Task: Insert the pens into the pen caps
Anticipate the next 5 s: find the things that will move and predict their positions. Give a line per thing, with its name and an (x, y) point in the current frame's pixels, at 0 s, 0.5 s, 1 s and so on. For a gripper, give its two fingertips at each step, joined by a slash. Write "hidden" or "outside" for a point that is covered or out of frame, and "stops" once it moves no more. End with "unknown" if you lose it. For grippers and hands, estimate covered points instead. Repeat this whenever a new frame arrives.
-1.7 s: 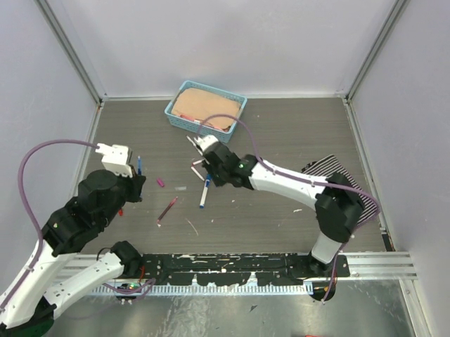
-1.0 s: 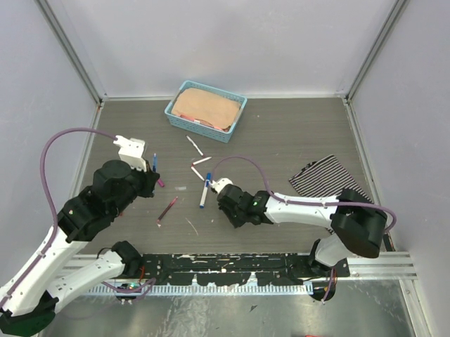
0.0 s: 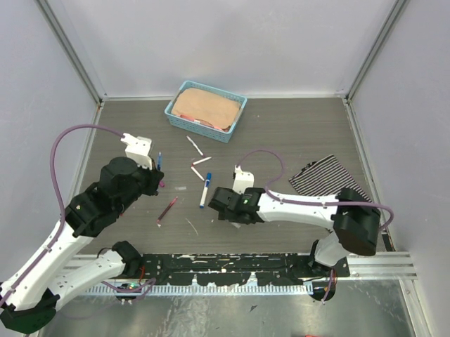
clear pen cap: (235, 224) hidden hidden hidden (234, 190) (234, 190) (234, 190) hidden hidden hidden (247, 216)
robot's right gripper: (226, 213)/(243, 215) (227, 222)/(244, 226) (229, 223)/(241, 225) (236, 222)/(244, 222) (245, 166)/(261, 167) (239, 175)/(254, 177) (221, 176)/(235, 185) (225, 187)/(237, 195) (228, 187)/(238, 194) (235, 190)/(237, 191) (242, 204)/(245, 204)

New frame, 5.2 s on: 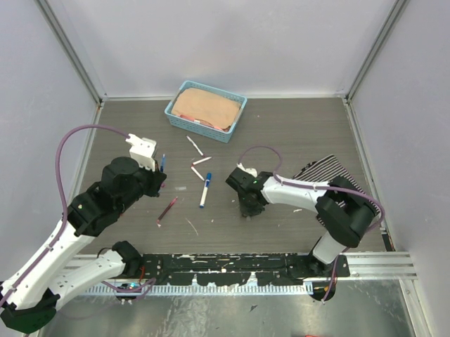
thin blue pen: (161, 176) (162, 176) (162, 176) (155, 175) (141, 173) (142, 173) (147, 173) stops
clear pen cap: (247, 216) (249, 217) hidden hidden (227, 223) (227, 223) hidden hidden hidden hidden hidden
robot's left gripper: (163, 174)/(163, 174) (163, 174)/(163, 174) (164, 174)/(164, 174) (155, 171)/(155, 171) (143, 169)/(143, 169) (146, 169)/(146, 169) (150, 170)/(150, 170) stops
robot's right gripper: (247, 215)/(250, 215) (246, 218)/(253, 216) (246, 219)/(251, 217) (228, 224)/(232, 220) (216, 228)/(225, 211) (217, 203)/(240, 208) (220, 218)/(241, 226) (220, 222)/(236, 227) (223, 222)/(234, 226) (227, 222)/(238, 222) (220, 232)/(228, 223)

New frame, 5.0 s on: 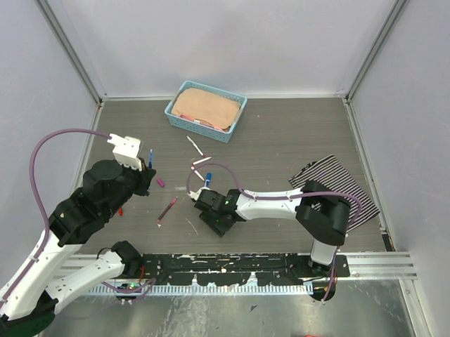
clear pen cap: hidden (218, 227) (218, 227) hidden hidden hidden (231, 226) (231, 226) (231, 226) hidden hidden
robot's right gripper: (220, 232)/(228, 223) (213, 226)/(229, 213) (208, 217)/(227, 221) (212, 224)/(228, 227) (215, 225)/(225, 227) (227, 223)/(235, 223) (226, 222)/(239, 221) (223, 201)/(242, 205) (227, 222)/(243, 226) (227, 225)/(236, 227) (230, 226)/(236, 227)

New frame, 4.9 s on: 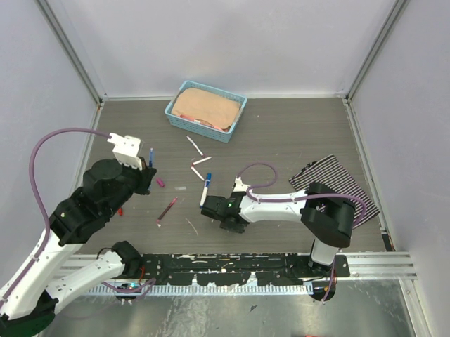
thin blue pen: (150, 171) (150, 171) (150, 171) (152, 171) (155, 171) (180, 172) (203, 176) (214, 179) stops
clear pen cap: hidden hidden (240, 222) (239, 222) (238, 221) (239, 184) (237, 161) (224, 151) (221, 151) (220, 152) (219, 155)
robot's left gripper: (153, 168)/(153, 168) (152, 168)/(152, 168) (152, 168)/(152, 168) (153, 168)/(153, 168) (157, 169)/(157, 169) (183, 174)/(183, 174) (207, 176)/(207, 176) (221, 181)/(221, 181) stops
robot's right gripper: (230, 226)/(236, 228) (237, 222)/(240, 223) (239, 221)/(243, 221) (238, 221)/(244, 220) (240, 220)/(242, 220) (237, 188)/(240, 188) (236, 161)/(238, 160) (221, 149)/(223, 148) (219, 150)/(221, 149) (219, 153)/(222, 152) (219, 156)/(221, 155)

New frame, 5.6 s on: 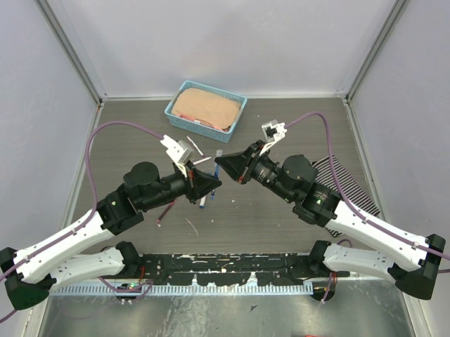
robot's left gripper: (219, 179)/(219, 179) (218, 176)/(218, 176) (218, 174)/(218, 174) (221, 180)/(221, 180) (223, 179)/(223, 179) (221, 177)/(221, 177) (218, 179)/(218, 179) (219, 183)/(219, 183) (216, 187)/(216, 187) (217, 191)/(217, 191) (216, 179)/(216, 179)
robot's right gripper: (217, 158)/(219, 157) (213, 165)/(218, 162) (220, 152)/(237, 144) (211, 146)/(223, 140) (211, 150)/(214, 148) (211, 151)/(214, 148) (214, 154)/(217, 153) (214, 160)/(218, 159) (214, 164)/(218, 163) (218, 168)/(221, 167) (224, 174)/(238, 171)

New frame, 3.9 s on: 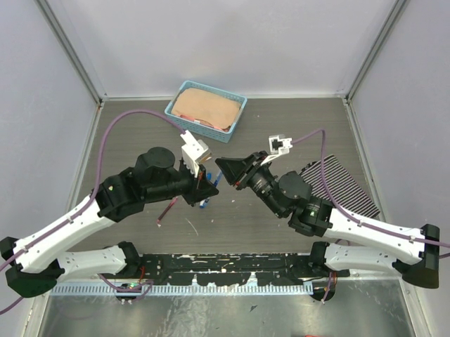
clear pen cap: hidden hidden hidden (214, 162) hidden hidden hidden hidden hidden (215, 181) (215, 181)
robot's left gripper: (216, 186)/(216, 186) (217, 189)/(217, 189) (217, 175)/(217, 175) (211, 182)/(211, 182) (215, 190)/(215, 190) (216, 196)/(216, 196) (213, 195)/(215, 196) (212, 195)/(216, 195) (209, 175)/(217, 177) (163, 199)/(174, 199) (160, 206)/(173, 205)
robot's right gripper: (214, 164)/(218, 163) (217, 167)/(220, 167) (218, 175)/(231, 172) (237, 171)/(257, 168) (260, 171)/(276, 174) (266, 179)/(281, 182) (265, 181)/(281, 184) (265, 182)/(280, 185) (265, 182)/(281, 185) (261, 184)/(276, 186) (260, 185)/(276, 187)

